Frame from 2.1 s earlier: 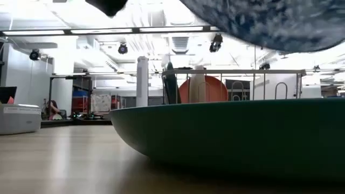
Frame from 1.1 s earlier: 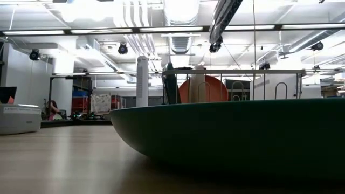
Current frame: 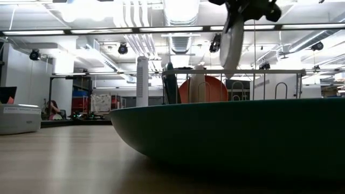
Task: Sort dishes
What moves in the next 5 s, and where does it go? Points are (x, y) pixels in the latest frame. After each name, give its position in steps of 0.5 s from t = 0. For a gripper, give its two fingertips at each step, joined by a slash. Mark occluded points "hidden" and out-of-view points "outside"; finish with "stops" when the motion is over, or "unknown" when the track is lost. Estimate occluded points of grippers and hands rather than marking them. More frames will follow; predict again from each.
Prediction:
blue speckled plate with white back: (232, 45) (224, 57) (219, 68) (220, 73) (218, 74) (216, 75) (220, 84) (223, 91) (219, 91) stops
robot's right gripper: (228, 35)/(227, 35) (220, 46)/(219, 45) (214, 55)/(212, 55) (217, 62)/(215, 62) (213, 63)/(212, 63) (214, 62)/(212, 61) (217, 73)/(215, 72) (220, 82)/(217, 81) (218, 81)/(212, 79) (221, 78)/(211, 74) (223, 70)/(214, 64)

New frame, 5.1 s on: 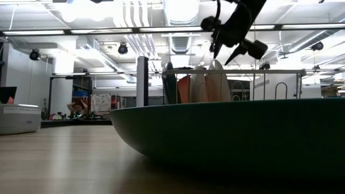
blue speckled plate with white back: (218, 90) (217, 91) (217, 91) (217, 91) (219, 90) (223, 90) (226, 90) stops
robot's left gripper: outside outside outside outside outside outside outside outside (125, 2)/outside (129, 28)/(99, 5) (129, 64)/(88, 46)
robot's right gripper: (225, 67)/(215, 61) (217, 49)/(213, 42) (204, 50)/(205, 48) (204, 61)/(204, 61) (212, 64)/(212, 64) (223, 61)/(223, 61) (227, 63)/(227, 63) (230, 53)/(230, 53) (249, 37)/(249, 37) (299, 36)/(299, 36) (328, 40)/(328, 40)

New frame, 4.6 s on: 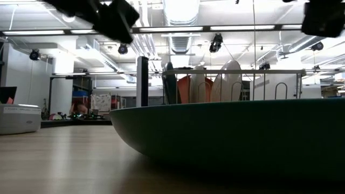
green plate with white flowers: hidden hidden hidden hidden hidden hidden (245, 114) (256, 106) (259, 74) (244, 22) (246, 10)
large teal-green dish: (259, 137) (259, 137) (259, 137) (260, 137) (269, 137) (263, 136) (246, 136) (256, 138) (262, 137) stops
robot's left gripper: (129, 41)/(99, 21) (129, 72)/(88, 57) (133, 105)/(91, 99) (143, 117)/(106, 116) (150, 122)/(116, 121) (162, 139)/(123, 135) (159, 139)/(119, 135) (162, 108)/(127, 96) (158, 56)/(122, 27) outside outside
robot's right gripper: (308, 34)/(308, 34) (332, 51)/(332, 51) (341, 87)/(343, 97) (333, 97)/(338, 114) (325, 119)/(333, 134) (295, 137)/(304, 150) (272, 123)/(274, 125) (279, 95)/(279, 96) (273, 54)/(273, 54) (259, 14)/(259, 14) outside

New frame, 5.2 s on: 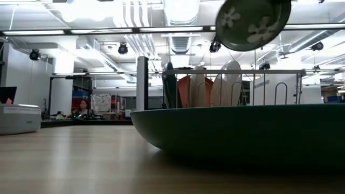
blue speckled plate with white back: (226, 90) (226, 90) (226, 90) (221, 90) (217, 91) stops
green plate with white flowers: (253, 17) (250, 22) (247, 26) (245, 23) (240, 17) (237, 12) (235, 6) (224, 13) (231, 20) (223, 28) (231, 32)
robot's left gripper: outside (138, 9)/(141, 14) (138, 14)/(142, 19) (142, 13)/(145, 17) (142, 14)/(145, 17) (148, 14)/(149, 15) (150, 8)/(153, 8) (154, 11)/(156, 11) (157, 20)/(159, 23) stops
robot's right gripper: (276, 2)/(276, 2) (277, 9)/(277, 9) (271, 13)/(271, 13) (261, 3)/(261, 3) (261, 0)/(261, 0) outside outside outside (239, 2)/(239, 2) (233, 9)/(233, 9) outside

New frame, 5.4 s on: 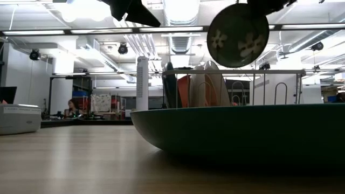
green plate with white flowers: (238, 36) (233, 45) (230, 55) (227, 66) (230, 67) (233, 68) (236, 70) (238, 75) (239, 80) (241, 85) (235, 63)
robot's right gripper: (252, 19)/(252, 19) (246, 29)/(246, 29) (241, 37)/(241, 37) (238, 53)/(238, 53) (236, 59)/(236, 59) (239, 62)/(239, 62) (241, 54)/(241, 54) (243, 55)/(243, 55) (239, 75)/(239, 75) (241, 70)/(241, 70) (239, 48)/(239, 48)

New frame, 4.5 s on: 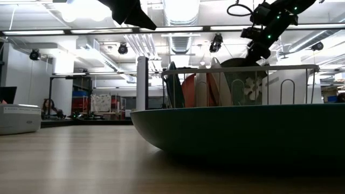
green plate with white flowers: (241, 85) (235, 63) (232, 34) (230, 20) (226, 31) (220, 46) (218, 63) (216, 76) (215, 80) stops
robot's right gripper: (241, 70)/(241, 70) (239, 48)/(239, 48) (243, 16)/(243, 16) (246, 12)/(246, 12) (243, 13)/(243, 13) (234, 26)/(234, 26) (228, 39)/(228, 39) (224, 53)/(224, 52) (226, 44)/(227, 42) (241, 37)/(241, 36) (279, 44)/(275, 49)

